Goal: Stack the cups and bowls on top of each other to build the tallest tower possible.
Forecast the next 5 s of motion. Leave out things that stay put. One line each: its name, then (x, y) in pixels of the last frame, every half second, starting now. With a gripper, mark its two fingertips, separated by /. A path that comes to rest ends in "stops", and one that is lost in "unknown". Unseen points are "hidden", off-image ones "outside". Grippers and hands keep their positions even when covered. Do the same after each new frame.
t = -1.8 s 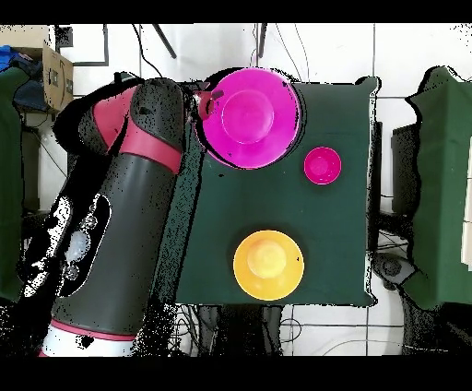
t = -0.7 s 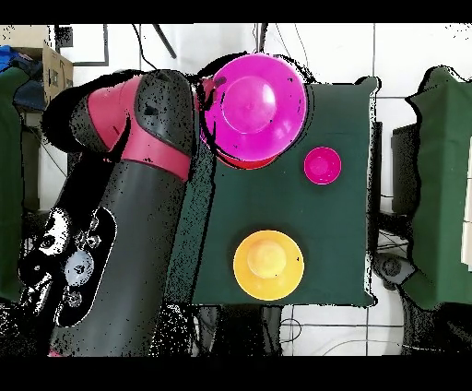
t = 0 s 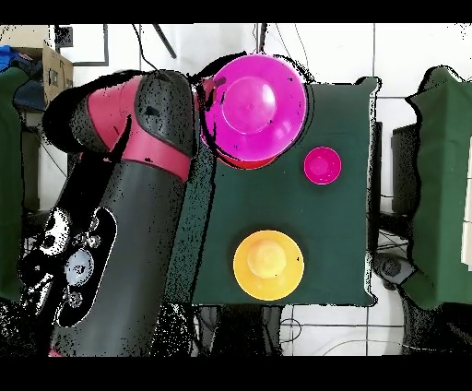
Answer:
large magenta bowl: (254, 108) (257, 115) (257, 118) (257, 120) (257, 120) (256, 120) (251, 121) (251, 121) (251, 122) (253, 128) (254, 132)
gripper: (220, 74)/(220, 74) (223, 81)/(223, 81) (226, 86)/(226, 86) (226, 87)/(226, 87) (226, 87)/(226, 87) (225, 88)/(225, 88) (221, 88)/(221, 88) (219, 88)/(219, 88) (220, 89)/(220, 89) (223, 96)/(223, 96) (225, 101)/(225, 101)

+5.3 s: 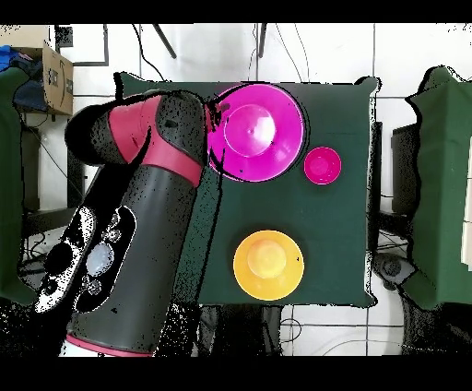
gripper: (225, 101)/(225, 101) (224, 101)/(224, 101) (223, 103)/(223, 103) (223, 106)/(223, 106) (223, 108)/(223, 108) (223, 109)/(223, 109) (222, 108)/(224, 109) (216, 107)/(231, 110) (216, 107)/(231, 110) (215, 107)/(230, 110) (212, 103)/(227, 107)

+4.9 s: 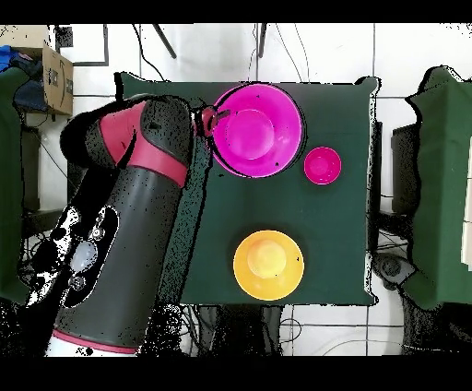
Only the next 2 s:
gripper: (212, 104)/(227, 108) (212, 95)/(228, 99) (209, 91)/(227, 98) (203, 80)/(224, 90) (196, 72)/(221, 86)

